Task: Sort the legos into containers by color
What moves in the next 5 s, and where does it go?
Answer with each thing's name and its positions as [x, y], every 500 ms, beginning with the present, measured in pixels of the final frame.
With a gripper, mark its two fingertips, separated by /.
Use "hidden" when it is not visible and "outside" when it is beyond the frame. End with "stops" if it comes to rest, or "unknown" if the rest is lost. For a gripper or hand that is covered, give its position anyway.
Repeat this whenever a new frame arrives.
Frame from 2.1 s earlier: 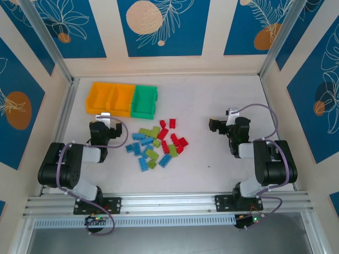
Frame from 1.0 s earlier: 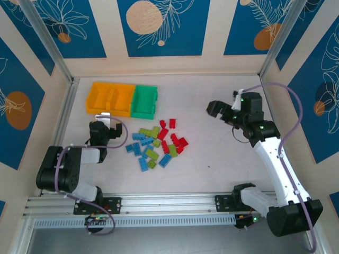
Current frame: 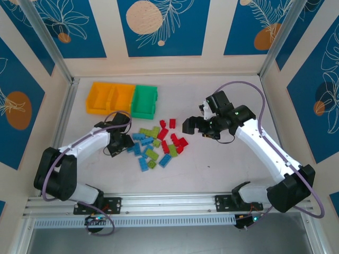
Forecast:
small blue brick: [129, 148] [129, 148] [128, 149] hidden [104, 102] hidden hidden hidden hidden hidden [104, 102]
red brick: [172, 123] [172, 123] [172, 123] [172, 123] [172, 123] [172, 123] [172, 123] [174, 122] [162, 102] [147, 96] [141, 102]
robot's left gripper: [118, 152]/[129, 146] [123, 152]/[133, 146] [125, 152]/[130, 149] [101, 102]/[105, 98] [96, 94]/[103, 88] [110, 95]/[117, 90] [127, 122]/[137, 120] [123, 122]/[138, 118] [117, 120]/[135, 116] [117, 131]/[135, 125] [126, 142]/[141, 134]
robot's right gripper: [185, 131]/[202, 134] [187, 134]/[205, 138] [188, 135]/[206, 138] [188, 130]/[206, 134] [189, 127]/[208, 130] [182, 123]/[199, 126] [171, 120]/[183, 122] [171, 123]/[177, 123] [165, 101]/[170, 101] [144, 92]/[153, 93] [167, 93]/[178, 95]

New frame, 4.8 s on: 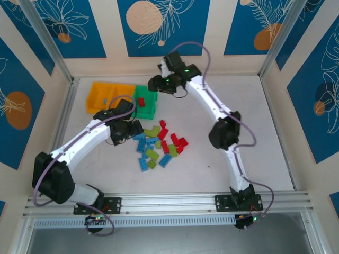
green brick: [155, 132] [155, 132] [155, 132] [155, 132] [154, 131] [145, 106] [124, 94] [123, 93] [121, 93] stops
robot's left gripper: [122, 140]/[138, 132] [130, 138]/[145, 131] [145, 124]/[155, 124] [151, 128]/[160, 129] [153, 130]/[159, 131] [142, 102]/[148, 102] [118, 89]/[126, 88] [120, 105]/[130, 102] [133, 142]/[143, 134] [136, 142]/[144, 136] [134, 145]/[137, 143]
robot's right gripper: [150, 89]/[160, 90] [184, 116]/[196, 119] [188, 119]/[200, 122] [189, 120]/[201, 124] [189, 121]/[202, 125] [190, 120]/[202, 125] [191, 117]/[203, 121] [191, 117]/[203, 122] [190, 118]/[202, 123] stops

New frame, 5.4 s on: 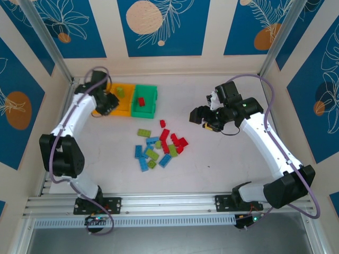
small red brick: [163, 124] [163, 124] [163, 124] [162, 119] [162, 112] [158, 105] [150, 100] stops
robot's left gripper: [112, 111]/[115, 108] [96, 99]/[102, 94] [106, 96]/[112, 91] [123, 135]/[137, 129] [120, 134]/[139, 127] [119, 133]/[138, 126] [123, 136]/[140, 128] [133, 142]/[151, 133] [137, 142]/[152, 133] [136, 139]/[149, 130] [140, 136]/[145, 133]
robot's right gripper: [191, 121]/[203, 126] [193, 121]/[205, 126] [185, 122]/[198, 126] [162, 123]/[175, 122] [164, 123]/[166, 122] [152, 89]/[155, 89] [143, 94]/[152, 92] [174, 105]/[191, 102] [189, 119]/[207, 118] [190, 121]/[208, 120] [189, 121]/[207, 121]

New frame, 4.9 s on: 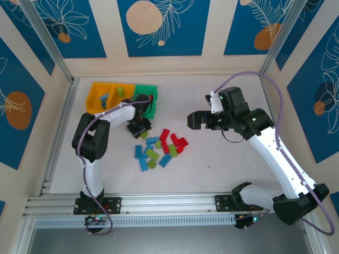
green brick: [142, 133] [132, 115] [122, 96] [124, 98] stops
long red brick: [175, 140] [175, 140] [175, 140] [175, 140] [175, 139] [174, 139] [165, 111] [157, 105] [152, 107] [146, 108] [146, 108]
red brick: [183, 142] [183, 142] [183, 142] [183, 142] [189, 153] [198, 167] [208, 184] [211, 187] stops
robot's left gripper: [139, 136]/[146, 132] [137, 120]/[142, 117] [120, 98]/[126, 95] [116, 95]/[124, 89] [133, 119]/[145, 121] [124, 125]/[141, 132] [118, 119]/[139, 124] [114, 124]/[135, 124] [124, 126]/[143, 129] [141, 129]/[157, 136] [142, 132]/[158, 139]
robot's right gripper: [189, 121]/[207, 120] [189, 121]/[207, 121] [193, 119]/[211, 121] [190, 124]/[208, 129] [172, 136]/[185, 135] [172, 139]/[176, 138] [166, 112]/[169, 111] [136, 92]/[144, 92] [162, 94]/[172, 94] [203, 173]/[218, 177] [203, 181]/[220, 186]

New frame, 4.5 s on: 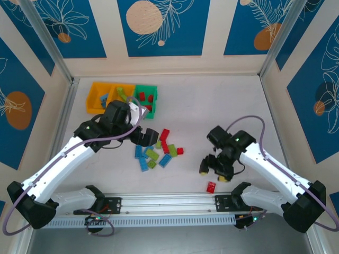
red brick: [211, 187] [211, 187] [211, 187] [210, 187] [207, 187] hidden hidden [142, 105] stops
robot's left gripper: [141, 129]/[157, 136] [142, 132]/[158, 139] [141, 132]/[157, 140] [137, 133]/[154, 140] [135, 134]/[152, 141] [125, 128]/[144, 134] [116, 132]/[137, 129] [119, 154]/[137, 147] [129, 154]/[143, 150] [133, 152]/[138, 151] [111, 107]/[116, 105]
robot's right gripper: [203, 173]/[218, 178] [203, 181]/[220, 186] [206, 184]/[217, 187] [206, 186]/[215, 187] [204, 187]/[212, 188] [180, 129]/[186, 130] [144, 91]/[150, 91] [154, 93]/[165, 93] [183, 127]/[194, 128] [180, 121]/[192, 123] [180, 118]/[191, 120]

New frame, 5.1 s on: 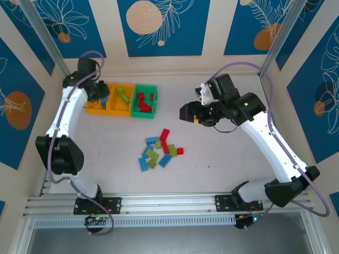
long blue brick: [152, 140] [152, 140] [152, 140] [152, 140] hidden hidden hidden hidden [99, 99] [104, 99] [104, 99]
robot's left gripper: [101, 96]/[106, 94] [91, 91]/[99, 86] [109, 99]/[119, 94] [142, 136]/[152, 143] [144, 134]/[152, 143] [149, 137]/[154, 142] [141, 122]/[145, 124] [93, 91]/[96, 90] [90, 93]/[97, 88] [124, 115]/[134, 114] [141, 152]/[149, 153]
robot's right gripper: [180, 117]/[192, 120] [182, 116]/[193, 120] [179, 122]/[190, 126] [174, 129]/[186, 132] [185, 135]/[197, 139] [188, 136]/[200, 140] [188, 135]/[200, 139] [188, 131]/[200, 136] [188, 130]/[200, 135] [171, 134]/[183, 138] [173, 138]/[185, 142]

